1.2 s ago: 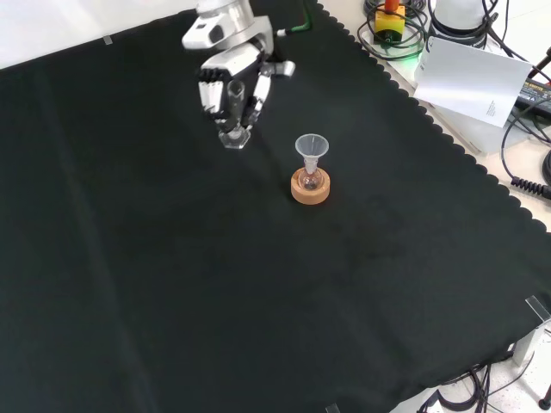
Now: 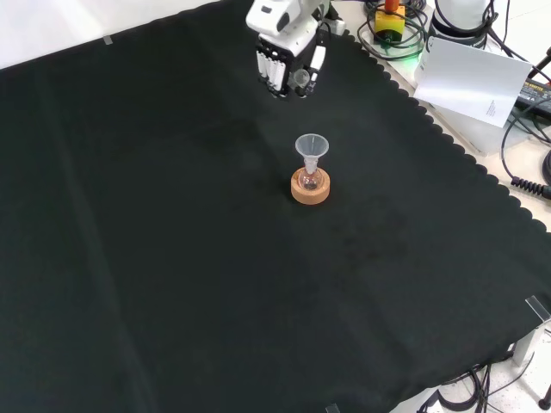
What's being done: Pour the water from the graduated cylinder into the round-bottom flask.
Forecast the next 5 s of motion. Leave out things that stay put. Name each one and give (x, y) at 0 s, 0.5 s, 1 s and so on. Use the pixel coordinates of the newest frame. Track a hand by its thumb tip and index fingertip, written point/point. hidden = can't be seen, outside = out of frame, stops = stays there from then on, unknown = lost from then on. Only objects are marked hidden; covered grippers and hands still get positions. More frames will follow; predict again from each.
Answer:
clear graduated cylinder: (294, 78) (300, 86) (302, 93) (303, 97) stops
white five-fingered robot hand: (304, 93)/(284, 94) (312, 99)/(294, 104) (315, 103)/(298, 112) (316, 104)/(298, 116) (315, 106)/(297, 118) (315, 106)/(297, 117) (314, 105)/(295, 116) (313, 103)/(294, 114) (313, 102)/(294, 113) stops

